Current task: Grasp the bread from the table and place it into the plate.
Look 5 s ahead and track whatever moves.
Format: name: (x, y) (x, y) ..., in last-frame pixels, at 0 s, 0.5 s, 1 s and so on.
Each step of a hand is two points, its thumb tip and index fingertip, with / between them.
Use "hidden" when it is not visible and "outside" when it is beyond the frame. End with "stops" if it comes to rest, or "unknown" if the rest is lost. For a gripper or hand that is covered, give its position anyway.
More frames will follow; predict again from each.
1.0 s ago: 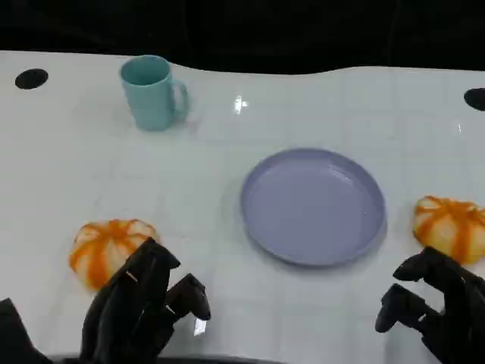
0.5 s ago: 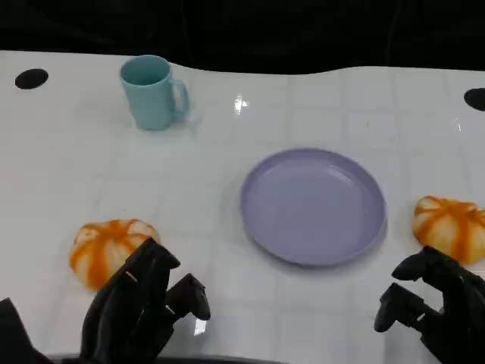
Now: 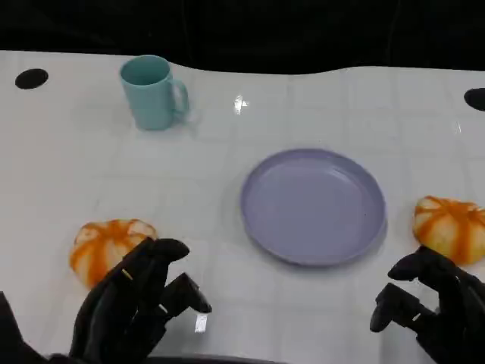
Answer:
orange striped bread roll: (114, 254) (114, 254) (114, 254) (114, 254) (115, 253) (115, 253) (117, 251) (117, 249) (119, 246) (133, 224) (166, 180)
hand on the left: (208, 310)/(186, 251) (180, 310)/(180, 238) (152, 311)/(174, 224) (139, 305)/(166, 220) (138, 294)/(156, 220) (137, 284)/(146, 221) (134, 278)/(148, 223) (133, 271)/(145, 220) (134, 263)/(144, 218) (152, 235)/(156, 195) (191, 191)/(190, 151)

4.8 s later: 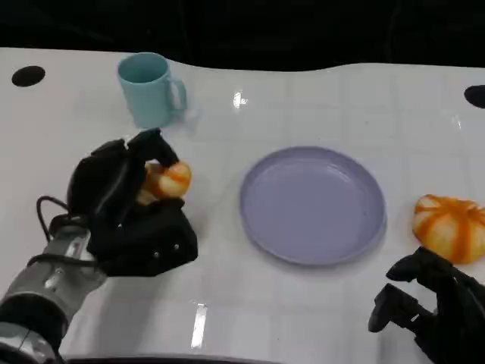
orange striped bread roll: (151, 193) (188, 160) (238, 163) (281, 168) (293, 177) (298, 201) (295, 214) stops
hand on the left: (177, 203)/(175, 164) (213, 173)/(212, 132) (255, 178)/(264, 137) (290, 183)/(309, 143) (302, 191)/(327, 150) (307, 202)/(333, 144) (303, 204)/(329, 132) (280, 220)/(297, 152) (247, 253)/(247, 192) (214, 285)/(196, 231) (199, 308)/(171, 257)

